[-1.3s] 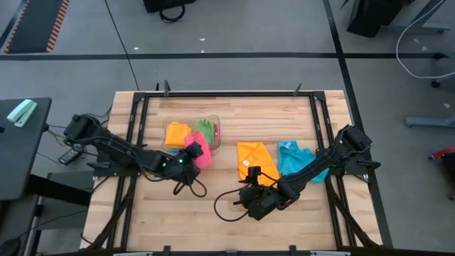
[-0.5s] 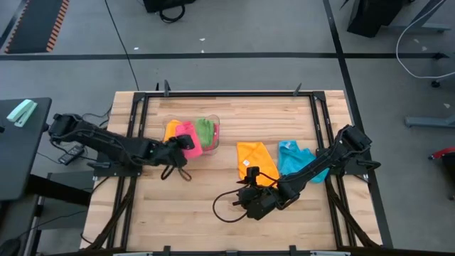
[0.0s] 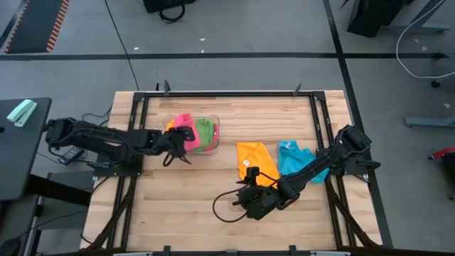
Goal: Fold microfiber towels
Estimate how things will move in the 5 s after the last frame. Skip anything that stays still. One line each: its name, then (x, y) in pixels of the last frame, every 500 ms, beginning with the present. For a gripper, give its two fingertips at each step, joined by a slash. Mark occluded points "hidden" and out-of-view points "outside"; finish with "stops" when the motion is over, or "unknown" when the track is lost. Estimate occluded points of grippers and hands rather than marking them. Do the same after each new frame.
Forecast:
robot's left gripper: (188, 127)/(188, 127) (183, 126)/(182, 126) (178, 129)/(178, 129) (181, 127)/(176, 128) (179, 123)/(172, 126) (170, 103)/(169, 108) (180, 119)/(181, 122) (179, 121)/(180, 123) (181, 125)/(182, 126) (189, 116)/(190, 119) (189, 128)/(189, 128)
robot's right gripper: (237, 194)/(237, 182) (239, 194)/(238, 182) (237, 193)/(237, 181) (236, 191)/(236, 179) (236, 190)/(236, 179) (235, 191)/(235, 180) (234, 191)/(235, 180) (234, 191)/(234, 179) (234, 191)/(234, 179) (232, 180)/(234, 169) (232, 176)/(234, 165)

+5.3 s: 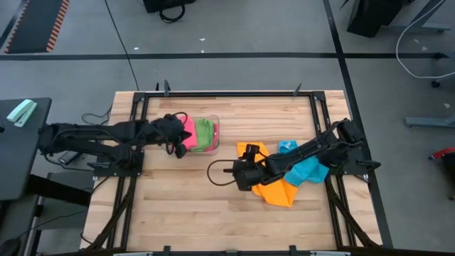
robot's left gripper: (192, 134)/(192, 135) (188, 147)/(189, 151) (187, 145)/(189, 152) (186, 143)/(188, 147) (198, 154)/(199, 158) (203, 158)/(204, 161) (202, 161)/(203, 164) stops
robot's right gripper: (237, 168)/(239, 158) (236, 161)/(237, 152) (231, 158)/(232, 149) (231, 159)/(232, 150) (235, 167)/(235, 157) (241, 171)/(241, 162) (237, 172)/(238, 163) (236, 154)/(238, 146) (237, 150)/(239, 143) (238, 146)/(238, 145) (228, 143)/(228, 143)

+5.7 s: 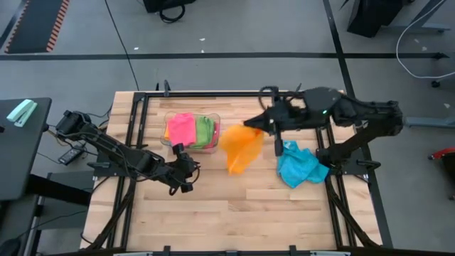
orange microfiber towel: (241, 146) (254, 152) (254, 162) (252, 171) (241, 177) (233, 182) stops
robot's left gripper: (200, 163)/(201, 166) (204, 161)/(206, 167) (205, 161)/(206, 167) (212, 151)/(215, 160) (222, 154)/(222, 164) (223, 161)/(222, 171) (222, 166)/(220, 176) (223, 166)/(221, 175) (220, 161)/(219, 170) (224, 162)/(224, 171) (225, 174)/(223, 183)
robot's right gripper: (243, 125)/(243, 125) (249, 119)/(249, 119) (246, 130)/(246, 130) (246, 140)/(246, 140) (229, 153)/(229, 153) (218, 164)/(217, 164) (219, 154)/(219, 154) (219, 161)/(219, 160) (226, 157)/(226, 157) (224, 150)/(224, 150) (223, 150)/(223, 150)

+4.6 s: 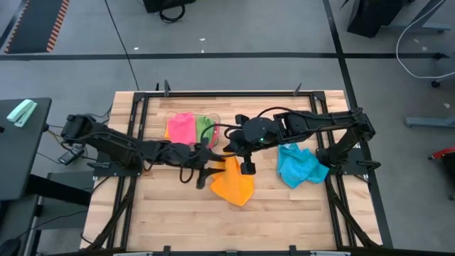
orange microfiber towel: (232, 181) (232, 180) (232, 180) (231, 178) (219, 176) (217, 197) (225, 197) (228, 186) (229, 178) stops
robot's left gripper: (226, 161)/(225, 170) (223, 180)/(221, 187) (216, 193)/(215, 199) (210, 188)/(210, 188) (193, 183)/(193, 183) (180, 198)/(180, 198) (184, 181)/(184, 181) (188, 166)/(188, 166) (184, 156)/(185, 158) (178, 156)/(178, 164) (184, 161)/(178, 164)
robot's right gripper: (224, 150)/(224, 150) (223, 150)/(223, 150) (223, 150)/(223, 150) (225, 149)/(225, 148) (241, 153)/(240, 153) (255, 190)/(255, 190) (254, 171)/(254, 171) (249, 146)/(249, 146) (247, 139)/(248, 136) (234, 158)/(234, 148) (227, 180)/(227, 170)

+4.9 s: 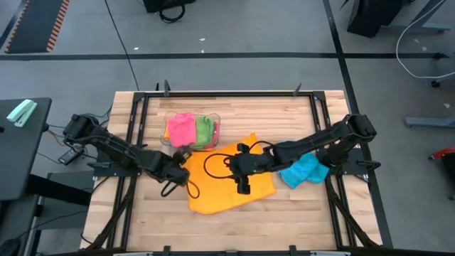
orange microfiber towel: (228, 176) (228, 176) (228, 176) (228, 176) (228, 176) (227, 176) (227, 176) (227, 176) (227, 178) (228, 182) (226, 188)
robot's left gripper: (184, 159)/(179, 164) (185, 161)/(179, 163) (184, 160)/(179, 161) (183, 158)/(178, 159) (182, 156)/(179, 156) (180, 162)/(179, 162) (177, 163)/(176, 163) (177, 163)/(176, 163) (178, 163)/(177, 163) (181, 170)/(181, 171) (177, 180)/(177, 181)
robot's right gripper: (227, 177)/(227, 167) (225, 185)/(225, 174) (225, 190)/(225, 179) (225, 191)/(225, 180) (225, 192)/(225, 181) (215, 201)/(215, 190) (199, 219)/(199, 208) (196, 219)/(196, 209) (201, 216)/(201, 211) (206, 218)/(206, 217) (211, 232)/(211, 232)

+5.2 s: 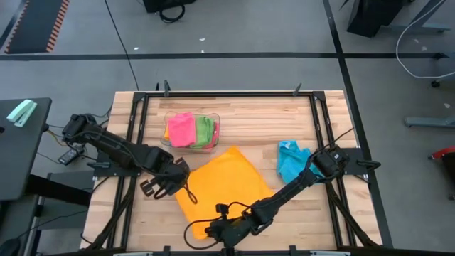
orange microfiber towel: (224, 192) (218, 193) (225, 192) (231, 190) (232, 188) stops
robot's left gripper: (172, 184)/(171, 184) (167, 184)/(166, 185) (185, 174)/(185, 175) (199, 168)/(199, 168) (207, 167)/(206, 167) (210, 168)/(210, 168) (212, 166)/(209, 168) (213, 165)/(208, 169) (211, 166)/(208, 169) (210, 171)/(206, 174) (208, 181)/(204, 183)
robot's right gripper: (209, 236)/(209, 235) (204, 233)/(204, 232) (215, 229)/(215, 228) (230, 221)/(230, 220) (237, 216)/(237, 215) (242, 213)/(242, 212) (244, 213)/(245, 208) (251, 210)/(253, 202) (230, 216)/(231, 207) (239, 209)/(240, 201) (247, 206)/(248, 198)

